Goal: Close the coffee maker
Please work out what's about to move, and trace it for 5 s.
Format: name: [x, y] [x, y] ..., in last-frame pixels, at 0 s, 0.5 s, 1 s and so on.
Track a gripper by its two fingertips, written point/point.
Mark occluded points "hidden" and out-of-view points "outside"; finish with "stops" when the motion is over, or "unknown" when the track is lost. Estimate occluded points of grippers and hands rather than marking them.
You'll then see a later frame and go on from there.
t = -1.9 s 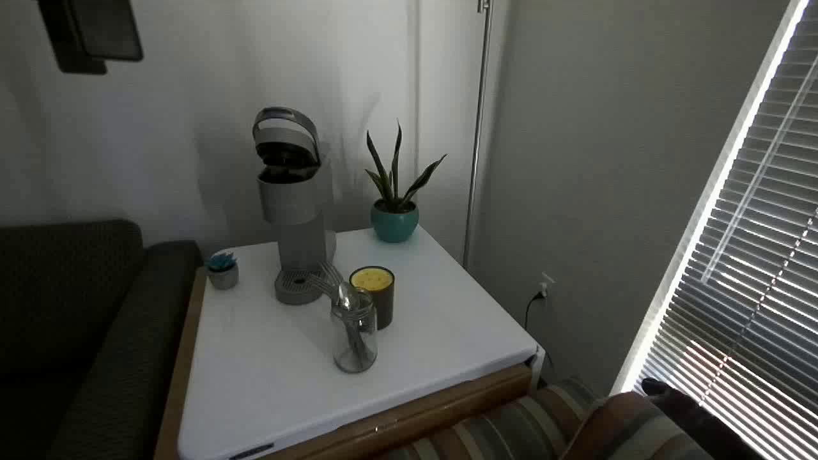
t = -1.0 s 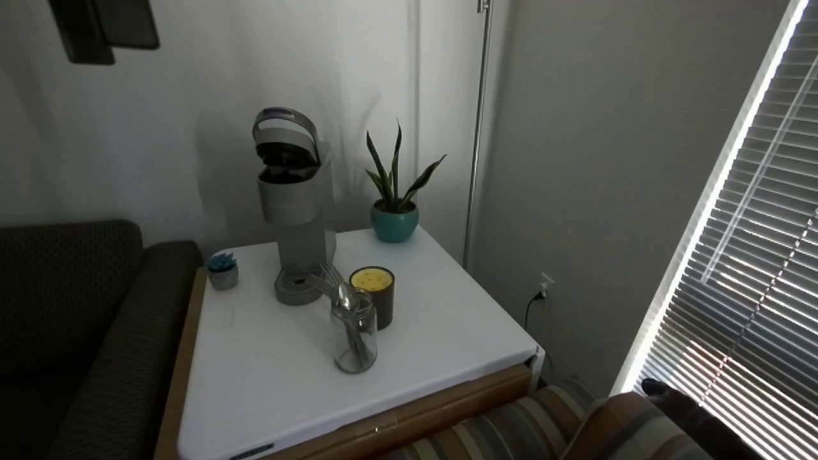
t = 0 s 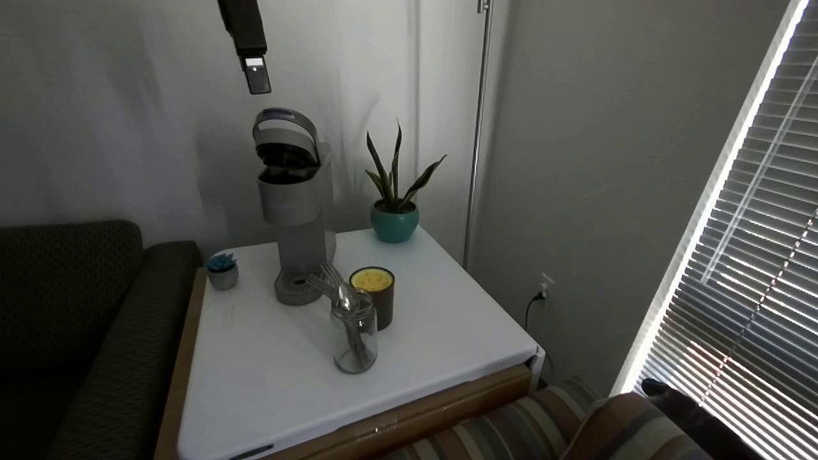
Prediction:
black robot gripper: [261, 91]/[257, 84] [288, 79]/[287, 75] [321, 70]/[318, 68] [318, 67]/[316, 64] [302, 75]/[300, 72] [295, 77]/[292, 74] [293, 78]/[291, 75] [293, 81]/[292, 79] [286, 84]/[285, 81] [278, 92]/[277, 90] [277, 110]/[275, 107]

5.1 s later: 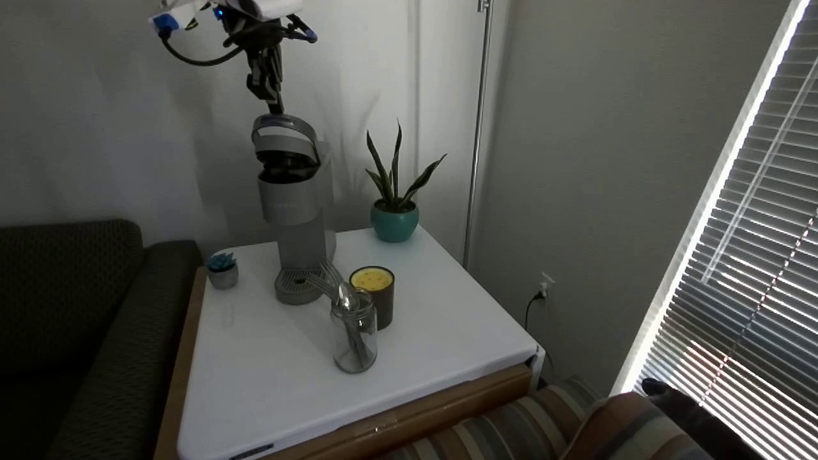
black robot gripper: [277, 115]/[275, 112] [274, 129]/[271, 127] [272, 142]/[268, 141] [269, 148]/[266, 147] [263, 157]/[259, 156] [242, 206]/[238, 203] [261, 206]/[257, 202] [284, 137]/[281, 136] [290, 115]/[286, 114] [288, 122]/[284, 121] [281, 134]/[277, 133]

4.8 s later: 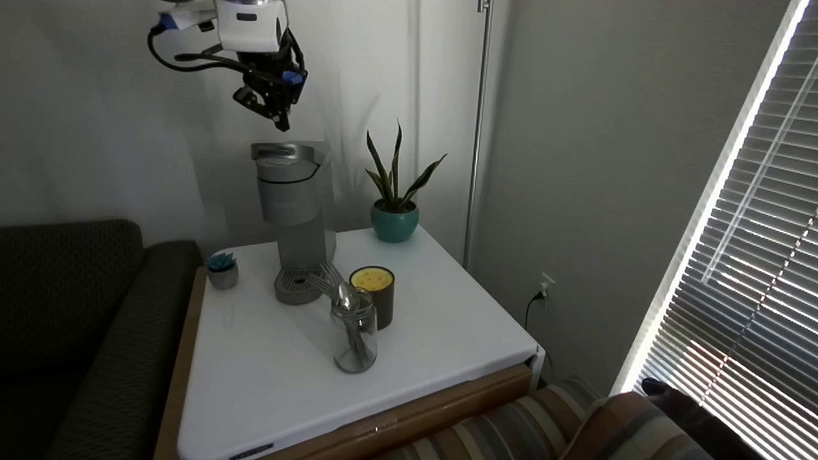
black robot gripper: [285, 129]/[281, 128] [275, 142]/[272, 141] [275, 148]/[271, 146] [273, 149]/[269, 148] [276, 153]/[272, 151] [281, 156]/[278, 155] [287, 164]/[283, 163] [292, 174]/[289, 173] [287, 182]/[283, 181] [268, 188]/[263, 188] [248, 194]/[243, 194]

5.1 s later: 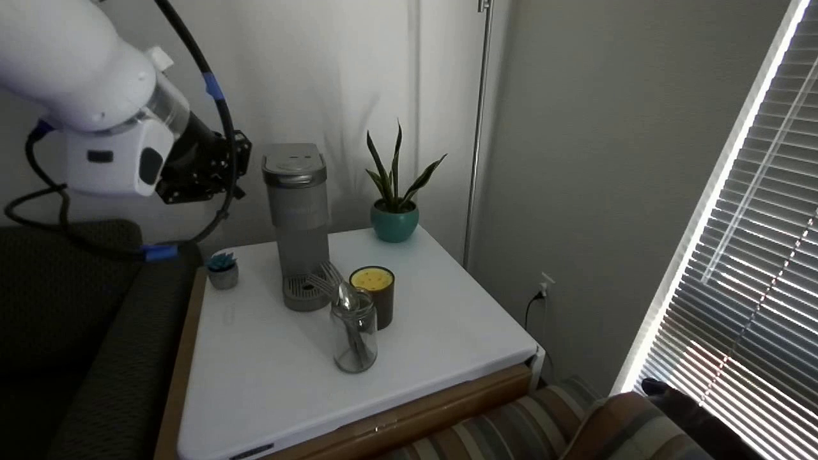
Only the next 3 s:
black robot gripper: [243, 195]/[238, 195] [270, 244]/[265, 243] [300, 294]/[295, 293] [318, 245]/[314, 242] [313, 134]/[309, 130] outside outside

